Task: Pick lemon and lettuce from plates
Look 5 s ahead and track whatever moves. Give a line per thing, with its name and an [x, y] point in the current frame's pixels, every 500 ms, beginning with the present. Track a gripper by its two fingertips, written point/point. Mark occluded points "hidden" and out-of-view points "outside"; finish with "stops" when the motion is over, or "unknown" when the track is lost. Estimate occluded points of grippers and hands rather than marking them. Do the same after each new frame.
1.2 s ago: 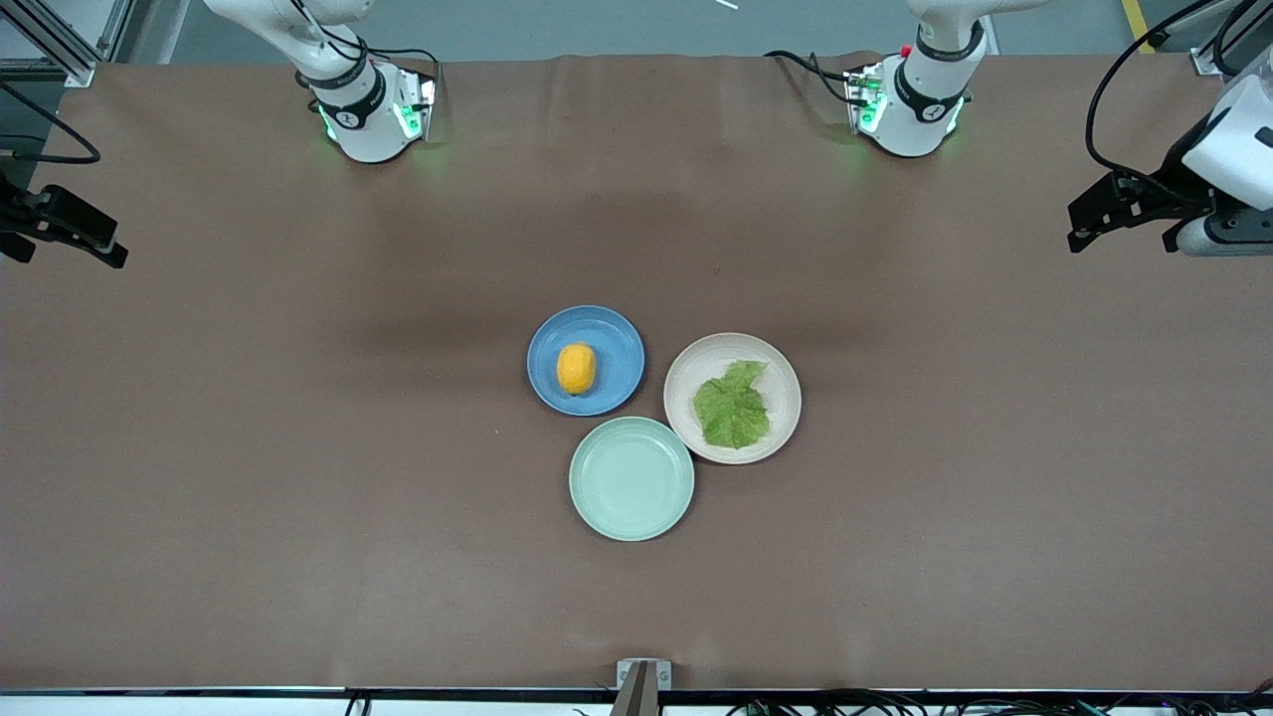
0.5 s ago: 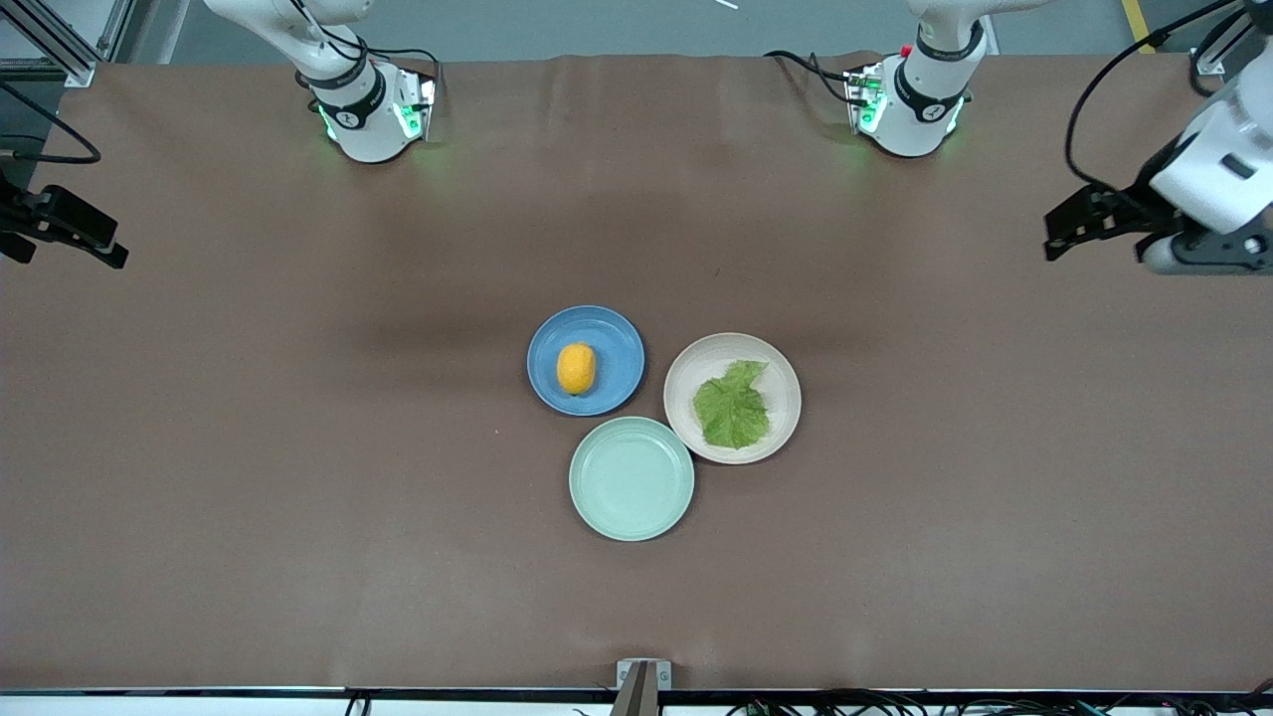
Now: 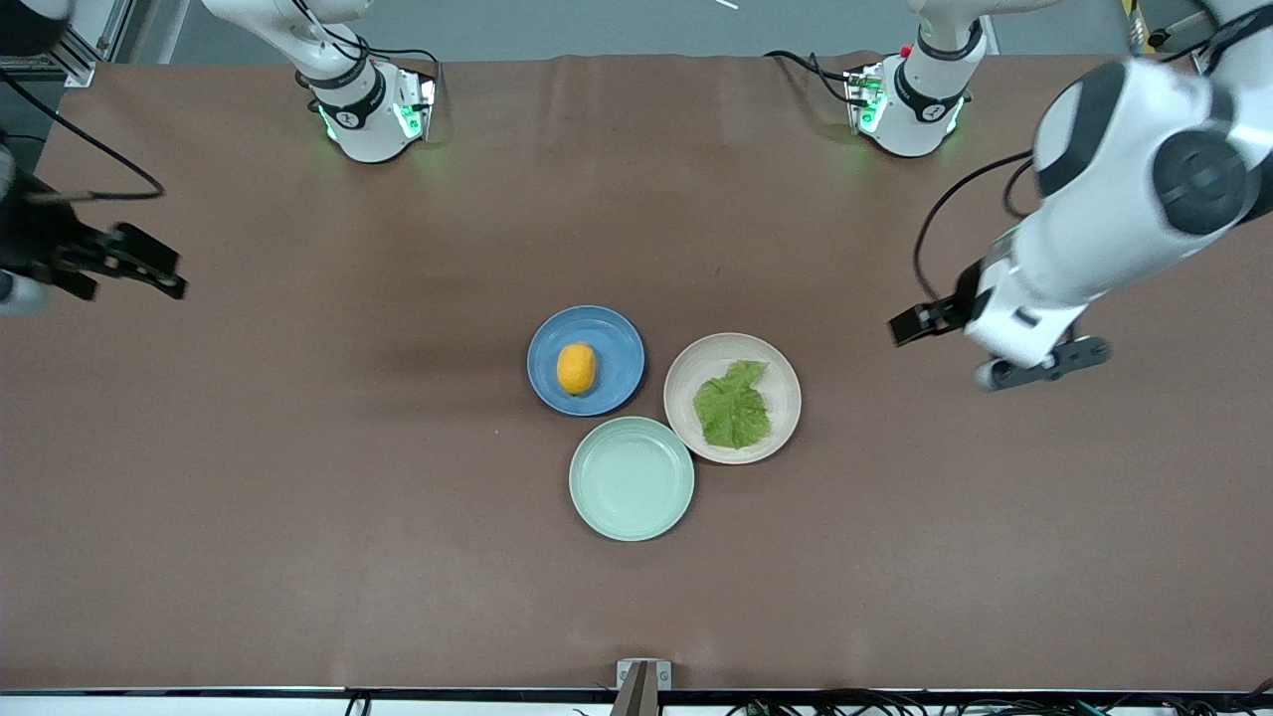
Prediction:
yellow lemon: [577, 368] [577, 368] [577, 368] [577, 368] [577, 368] [577, 368] [493, 356] [354, 337] [242, 351] [248, 393] [283, 405]
green lettuce leaf: [732, 406] [732, 406] [732, 406] [732, 406] [745, 413] [807, 434] [871, 448] [906, 453] [927, 455] stops
robot's left gripper: [900, 338]/[964, 322] [780, 394]/[827, 361] [740, 410]/[766, 375] [742, 412]/[756, 387] [748, 408]/[749, 406] [814, 436]/[815, 434] [938, 451]/[940, 449] [944, 458]/[960, 439] [1028, 481]/[1077, 446] [1144, 382]/[1226, 360] [1109, 276]/[1196, 265]
robot's right gripper: [97, 292]/[179, 291] [290, 365]/[361, 357] [505, 353]/[565, 357] [531, 374]/[585, 379] [551, 363]/[602, 366] [555, 361]/[597, 362] [555, 355]/[588, 357] [408, 297]/[450, 298] [195, 338]/[236, 334] [234, 386]/[270, 383] [269, 399]/[301, 398]

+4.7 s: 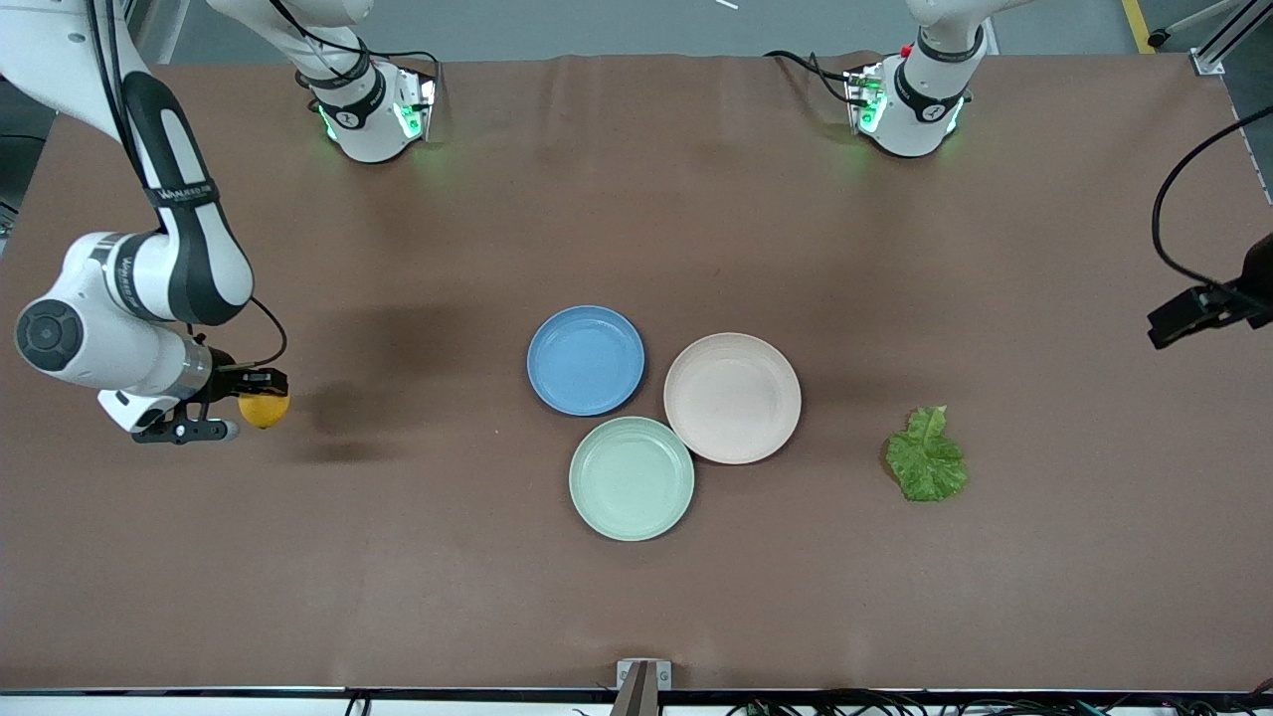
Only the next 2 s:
yellow lemon: [262, 404] [294, 406] stops
robot's left gripper: [1158, 343]/[1244, 323] [1071, 247]/[1156, 239] [1061, 209]/[1145, 203] [1059, 221]/[1142, 215] [1066, 222]/[1149, 215]
robot's right gripper: [245, 391]/[280, 390] [276, 399]/[308, 398] [258, 396]/[304, 396] [118, 303]/[188, 305] [16, 251]/[101, 256]

